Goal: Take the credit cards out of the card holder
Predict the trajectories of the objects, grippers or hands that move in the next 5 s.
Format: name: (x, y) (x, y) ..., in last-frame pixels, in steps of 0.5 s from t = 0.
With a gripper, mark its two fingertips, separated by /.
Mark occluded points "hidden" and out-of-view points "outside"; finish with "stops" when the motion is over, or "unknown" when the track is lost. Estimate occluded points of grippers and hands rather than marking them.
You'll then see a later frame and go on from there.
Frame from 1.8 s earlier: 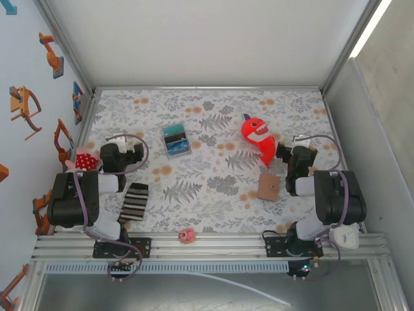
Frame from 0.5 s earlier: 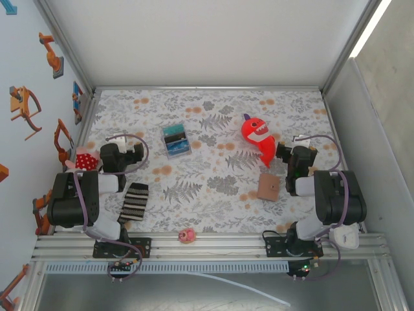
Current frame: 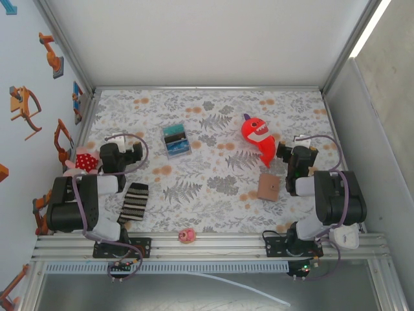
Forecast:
pink leather card holder: (268, 187) (268, 187) (268, 187) (268, 187) (268, 187) (268, 187) (268, 187) (265, 183) (251, 172) (228, 156) (210, 146)
robot's left gripper: (115, 145)/(136, 143) (106, 133)/(129, 129) (105, 131)/(129, 126) (110, 135)/(132, 128) (112, 139)/(134, 132) (115, 140)/(136, 132) (115, 139)/(136, 131) (115, 138)/(136, 129) (123, 137)/(142, 127) (163, 140)/(180, 135) (183, 141)/(199, 139)
robot's right gripper: (287, 143)/(309, 148) (286, 143)/(308, 148) (299, 133)/(323, 142) (296, 159)/(319, 170) (274, 178)/(295, 189) (260, 188)/(281, 198) (255, 187)/(276, 194) (257, 189)/(271, 193) (245, 179)/(259, 180) (222, 164)/(234, 161) (201, 155)/(212, 151)

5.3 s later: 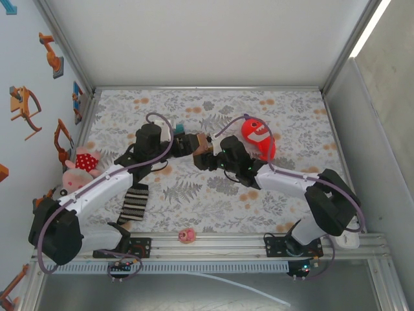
pink leather card holder: (203, 145) (203, 145) (192, 150) (191, 155) (194, 157) (198, 150) (199, 146) (198, 146) (194, 145) (190, 146) (191, 146)
robot's left gripper: (184, 141)/(199, 138) (195, 140)/(202, 139) (188, 140)/(189, 140) (190, 149)/(191, 151) (195, 148)/(196, 150) (188, 146)/(192, 151) (191, 153)/(194, 157) (193, 152)/(194, 153) (188, 153)/(189, 154) stops
robot's right gripper: (195, 155)/(206, 150) (195, 154)/(206, 149) (198, 152)/(214, 142) (205, 162)/(215, 150) (197, 165)/(201, 160) (202, 158)/(202, 157) (204, 152)/(205, 151) (203, 152)/(204, 151) (210, 149)/(217, 148) (204, 146)/(210, 145) (194, 149)/(200, 148)

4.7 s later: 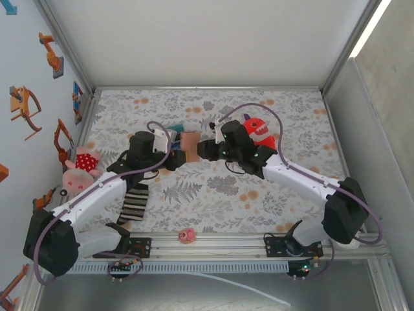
pink leather card holder: (190, 146) (191, 146) (192, 147) (192, 147) (191, 146) (191, 146) (196, 147) (199, 145) (201, 143) stops
robot's left gripper: (186, 154)/(187, 154) (187, 153)/(188, 153) (188, 154)/(189, 154) (187, 154)/(189, 154) (186, 153)/(188, 153) (186, 152)/(187, 152) (190, 154)/(192, 154) (194, 152)/(195, 152) stops
robot's right gripper: (198, 146)/(203, 145) (193, 149)/(200, 148) (192, 148)/(200, 147) (195, 148)/(198, 147) (198, 147)/(199, 146) (201, 148)/(209, 146) (203, 148)/(213, 145) (212, 145)/(219, 143) (216, 142)/(221, 139) (214, 138)/(217, 136) (214, 138)/(215, 137)

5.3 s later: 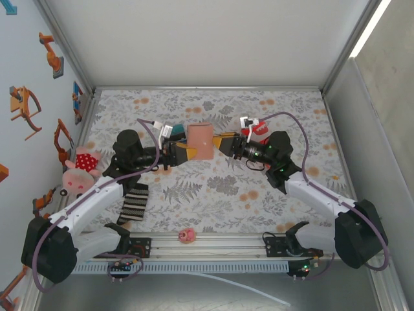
pink leather card holder: (201, 141) (201, 142) (201, 141) (202, 143) (204, 145) (206, 146) (203, 149) (201, 152) (204, 151) (206, 150) (207, 151)
robot's left gripper: (195, 151)/(196, 151) (196, 151)/(196, 152) (196, 150)/(196, 151) (196, 152)/(196, 153) (198, 154)/(198, 155) (200, 154)/(200, 156) (202, 151)/(202, 152) (203, 151)/(204, 155) (202, 148)/(207, 153) (202, 147)/(210, 154) (203, 148)/(208, 150)
robot's right gripper: (214, 139)/(215, 137) (215, 142)/(216, 140) (213, 141)/(214, 139) (215, 143)/(215, 141) (217, 145)/(217, 143) (218, 148)/(219, 145) (219, 145)/(220, 143) (213, 151)/(213, 150) (216, 149)/(217, 149) (218, 147)/(218, 147) (218, 146)/(218, 146)

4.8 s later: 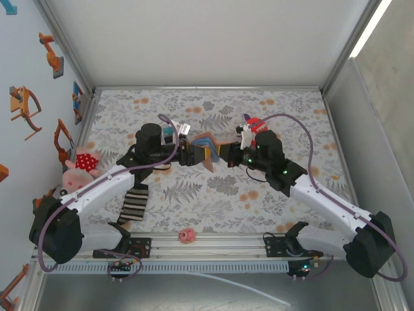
robot's left gripper: (203, 147)/(210, 152) (203, 148)/(207, 150) (206, 152)/(207, 154) (205, 154)/(205, 156) (204, 155)/(205, 156) (204, 152)/(207, 159) (205, 152)/(210, 157) (202, 148)/(210, 152) (200, 144)/(206, 146) stops
robot's right gripper: (218, 146)/(218, 146) (217, 148)/(219, 147) (219, 148)/(222, 146) (218, 150)/(221, 147) (215, 152)/(218, 148) (220, 150)/(220, 150) (224, 146)/(224, 146) (226, 144)/(226, 144) (226, 144)/(226, 144) (226, 145)/(226, 145) (223, 146)/(227, 145)

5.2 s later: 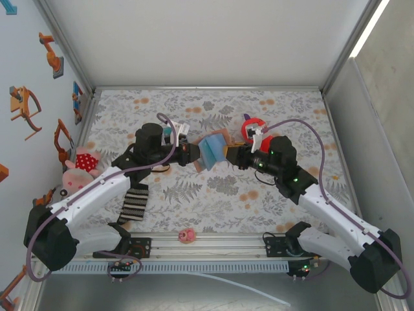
pink leather card holder: (212, 150) (211, 149) (210, 150) (210, 150) (209, 151) (208, 151) (210, 149) (210, 147) (210, 143) (210, 139) (211, 139)
robot's left gripper: (203, 149)/(204, 149) (200, 146)/(200, 147) (201, 147)/(201, 147) (199, 150)/(199, 150) (198, 150)/(198, 150) (198, 150)/(198, 150) (199, 148)/(199, 148) (198, 148)/(200, 147) (190, 146)/(196, 145) (193, 142)/(200, 141) (198, 143)/(201, 143)

